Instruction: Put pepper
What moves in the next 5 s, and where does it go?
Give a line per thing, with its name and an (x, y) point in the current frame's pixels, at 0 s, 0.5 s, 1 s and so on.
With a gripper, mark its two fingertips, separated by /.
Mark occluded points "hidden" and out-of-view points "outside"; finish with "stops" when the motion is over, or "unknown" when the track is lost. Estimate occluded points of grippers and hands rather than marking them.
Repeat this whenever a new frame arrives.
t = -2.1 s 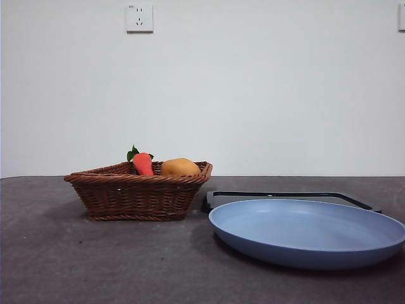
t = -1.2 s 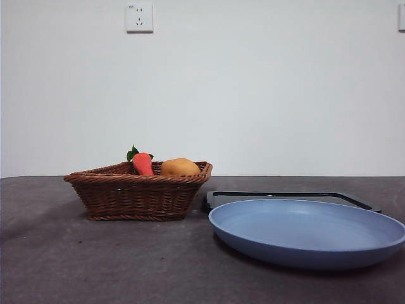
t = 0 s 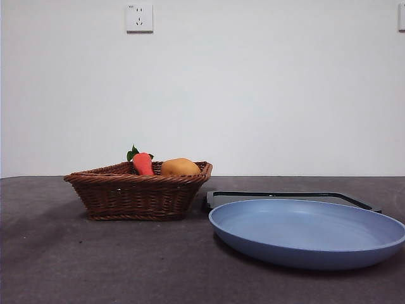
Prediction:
blue plate: (308, 233) (308, 233) (308, 233) (308, 234) (318, 141) (322, 60) (324, 44) (324, 48) (308, 88) (281, 143) (279, 143)
green pepper: hidden hidden hidden hidden hidden hidden hidden hidden (168, 115) (217, 88) (250, 130)
left gripper: outside outside outside outside (42, 83)/(70, 60) (126, 134)/(154, 132) (128, 190)/(148, 190) (129, 184)/(144, 184) (153, 125)/(169, 124) (202, 104)/(219, 99) (225, 124)/(245, 119)
right gripper: outside (360, 182)/(396, 194) (361, 211)/(389, 221) (372, 225)/(378, 228) (384, 127)/(390, 130) (400, 47)/(404, 52) outside outside outside (352, 132)/(358, 135) (351, 130)/(357, 134)

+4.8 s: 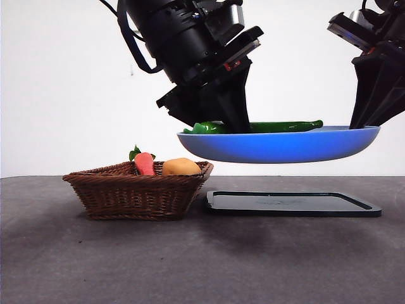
blue plate: (278, 144) (279, 141) (293, 167) (289, 187) (286, 194) stops
green pepper: (251, 130) (248, 129) (275, 159) (279, 181) (277, 187) stops
left gripper: (228, 143)/(247, 142) (220, 91)/(242, 79) outside outside outside outside outside outside outside outside outside
right gripper: (351, 130)/(357, 134) (350, 130)/(356, 133) (357, 160)/(361, 163) (343, 182)/(348, 185) (335, 186)/(348, 193) (353, 55)/(370, 64) outside outside outside outside outside

